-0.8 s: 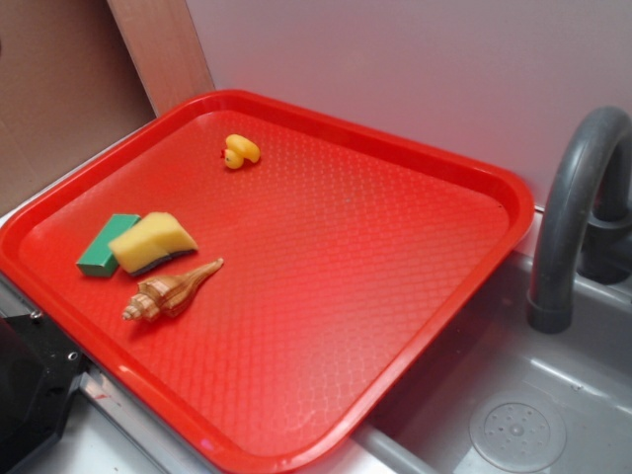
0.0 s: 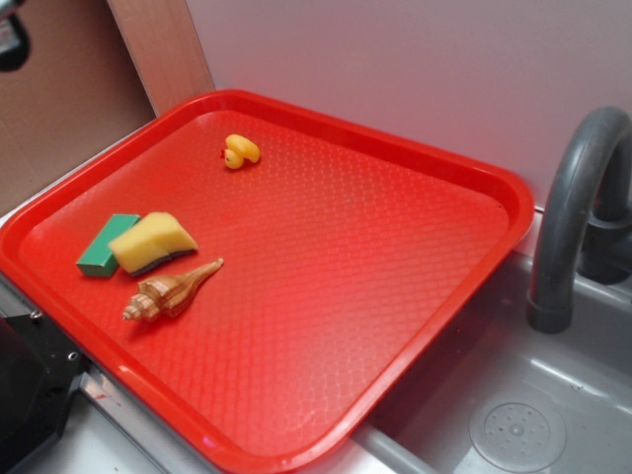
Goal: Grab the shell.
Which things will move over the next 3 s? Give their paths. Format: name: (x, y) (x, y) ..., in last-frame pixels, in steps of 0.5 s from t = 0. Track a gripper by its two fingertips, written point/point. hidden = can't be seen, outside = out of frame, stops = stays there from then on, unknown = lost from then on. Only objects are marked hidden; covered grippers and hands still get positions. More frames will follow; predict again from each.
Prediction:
tan spiral seashell: (168, 293) (168, 293) (168, 293) (166, 294) (157, 300) (141, 215) (106, 85)
robot's right gripper: outside/(12, 58) (77, 106)/(123, 123) (128, 228)/(165, 264) (161, 271)/(198, 310) (159, 295)/(186, 328) (132, 243)/(168, 264) (101, 92)/(144, 95)

